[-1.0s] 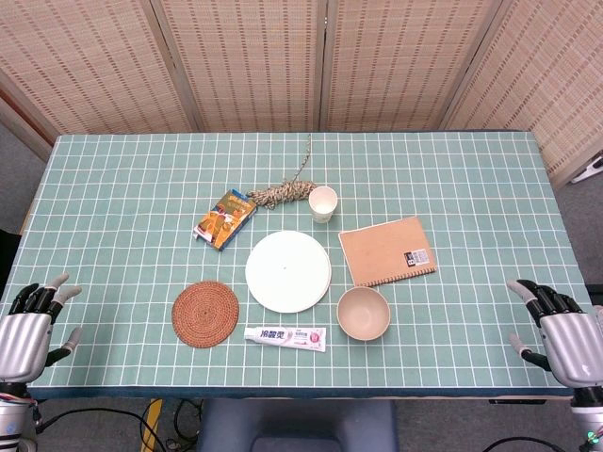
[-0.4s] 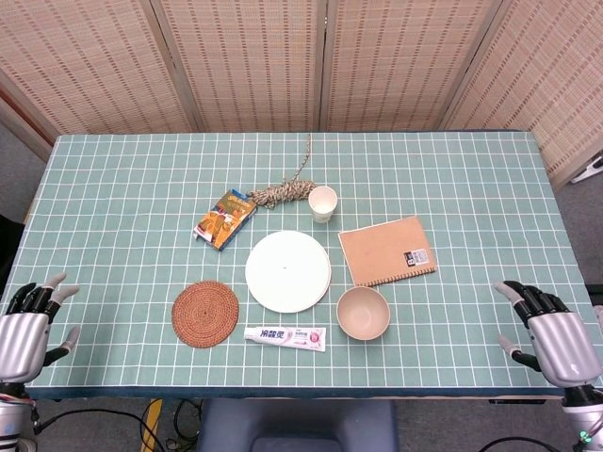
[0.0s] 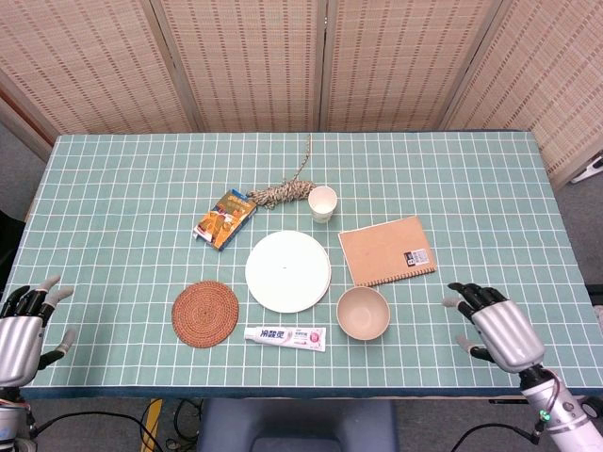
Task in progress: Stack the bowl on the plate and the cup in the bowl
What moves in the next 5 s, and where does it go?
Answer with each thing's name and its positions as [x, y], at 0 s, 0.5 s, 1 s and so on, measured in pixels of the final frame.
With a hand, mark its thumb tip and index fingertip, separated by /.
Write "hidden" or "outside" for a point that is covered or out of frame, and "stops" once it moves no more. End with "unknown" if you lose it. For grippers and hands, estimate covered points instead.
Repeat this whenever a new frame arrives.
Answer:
beige bowl: [363, 314] [363, 314] [363, 314] [365, 311] [359, 293] [325, 268] [295, 265] [287, 266] stops
left robot hand: [74, 331]/[73, 291] [67, 334]/[65, 294] [67, 334]/[65, 295] [67, 334]/[65, 295] [67, 335]/[65, 295] [63, 337]/[61, 297] [57, 340]/[55, 299] [57, 341]/[54, 300] [61, 338]/[59, 298] [54, 342]/[51, 300] [45, 345]/[41, 304]
right robot hand: [458, 338]/[444, 302] [405, 337]/[381, 311] [388, 335]/[372, 319] [386, 335]/[369, 319] [375, 320]/[358, 302] [339, 296]/[323, 276] [309, 289]/[290, 269] [307, 287]/[282, 265] [332, 257]/[305, 226] [335, 231]/[310, 189] [333, 226]/[316, 186]

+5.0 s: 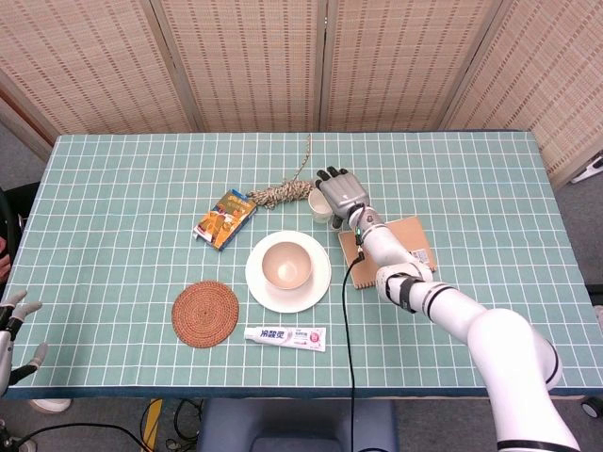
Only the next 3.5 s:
white paper cup: [322, 204] [322, 204] [318, 208] [308, 230] [300, 255] [288, 263] stops
left robot hand: [45, 345]/[41, 304] [40, 348]/[36, 307] [40, 347]/[36, 307] [49, 344]/[46, 303] [47, 346]/[44, 306] [45, 348]/[40, 308] [49, 345]/[46, 304] [65, 337]/[64, 296]
right robot hand: [333, 226]/[316, 186] [325, 223]/[312, 186] [321, 219]/[309, 188] [316, 241]/[295, 213] [309, 268]/[285, 244] [300, 278]/[259, 244] [314, 262]/[280, 225] [398, 267]/[379, 222]

